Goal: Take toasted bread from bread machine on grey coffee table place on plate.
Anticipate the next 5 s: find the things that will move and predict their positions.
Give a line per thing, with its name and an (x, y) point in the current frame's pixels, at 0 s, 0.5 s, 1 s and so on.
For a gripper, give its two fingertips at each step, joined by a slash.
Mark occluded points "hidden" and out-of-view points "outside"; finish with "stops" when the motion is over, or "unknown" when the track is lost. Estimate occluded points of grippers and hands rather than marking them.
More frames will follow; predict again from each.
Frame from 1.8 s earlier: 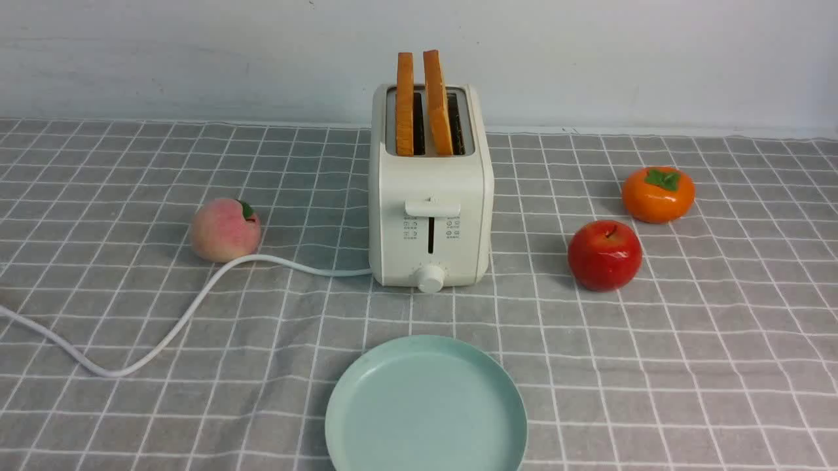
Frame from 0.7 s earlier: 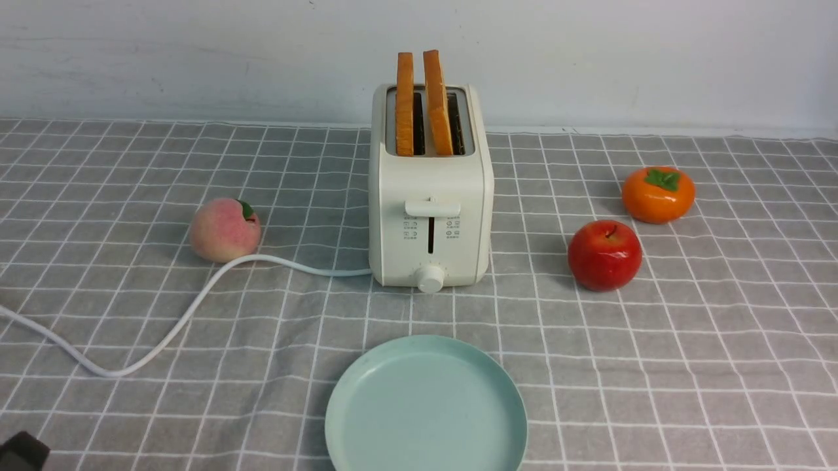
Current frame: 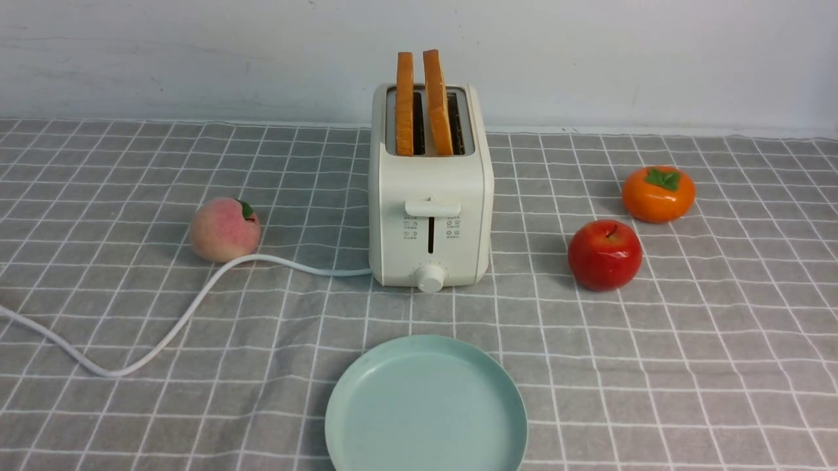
toasted bread slice: (405, 113) (405, 113) (405, 113) (405, 113) (403, 111) (414, 206) (424, 300) (437, 381) (439, 399) (418, 404) (418, 408)
robot's left gripper: outside (78, 272)/(78, 272) (325, 171)/(325, 171) (393, 91)/(418, 91) (383, 119)/(425, 120) (381, 19)/(391, 20) (368, 198)/(379, 200) (413, 338)/(422, 337) (394, 371)/(410, 369) (294, 317)/(322, 318) (164, 291)/(164, 291)
robot's right gripper: outside outside outside outside outside outside outside outside outside (781, 301)/(796, 304) (566, 210)/(589, 208)

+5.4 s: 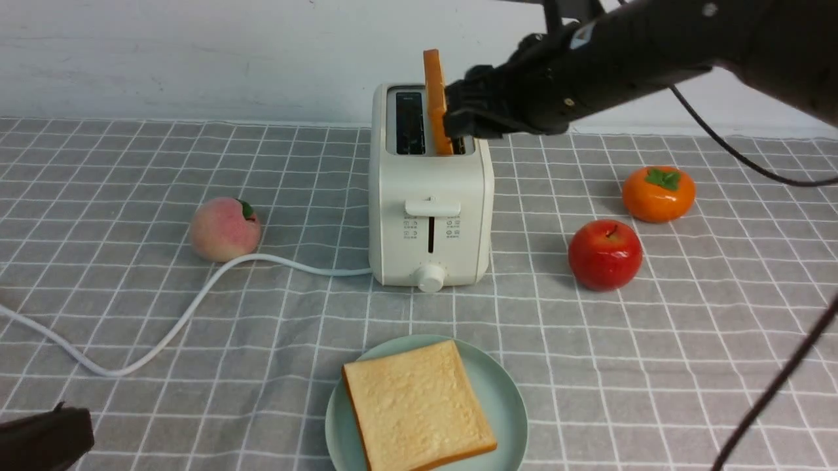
toasted bread slice: (418, 408) (418, 408) (418, 408) (418, 408) (418, 408) (428, 402) (439, 395) stops
toasted bread slice: (439, 111) (440, 111) (503, 53) (452, 226) (385, 414) (399, 398) (414, 383) stops
light green round plate: (426, 416) (426, 416) (426, 416) (426, 416) (426, 416) (434, 409) (443, 402) stops
robot's left gripper: (78, 426)/(78, 426) (74, 448)/(74, 448) (74, 453)/(74, 453) (72, 438)/(72, 438) (73, 460)/(73, 460) outside outside (71, 393)/(71, 393) (94, 329)/(95, 329) (109, 329)/(110, 329) (107, 329)/(109, 329)
robot's right gripper: (446, 125)/(487, 122) (417, 126)/(459, 114) (487, 10)/(499, 7) (484, 265)/(494, 262) (411, 391)/(418, 389) (444, 346)/(465, 341) (560, 276)/(590, 268) outside outside outside outside

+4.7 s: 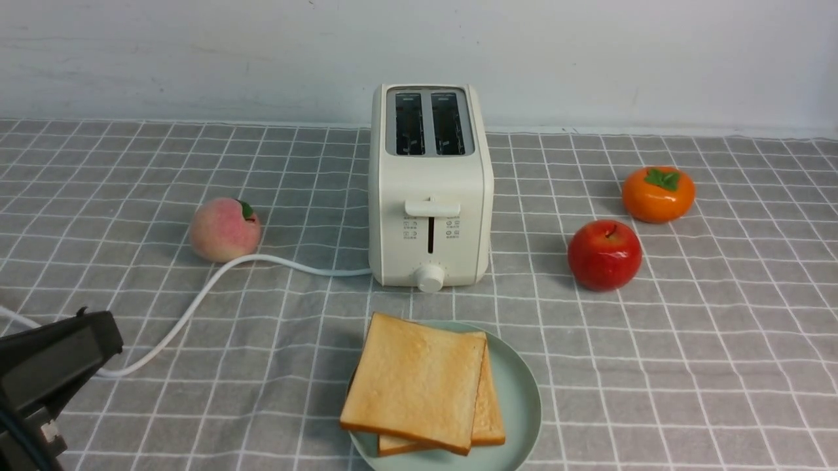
robot's left gripper: (108, 329)/(110, 329) (85, 347)/(88, 347) outside outside outside outside stops

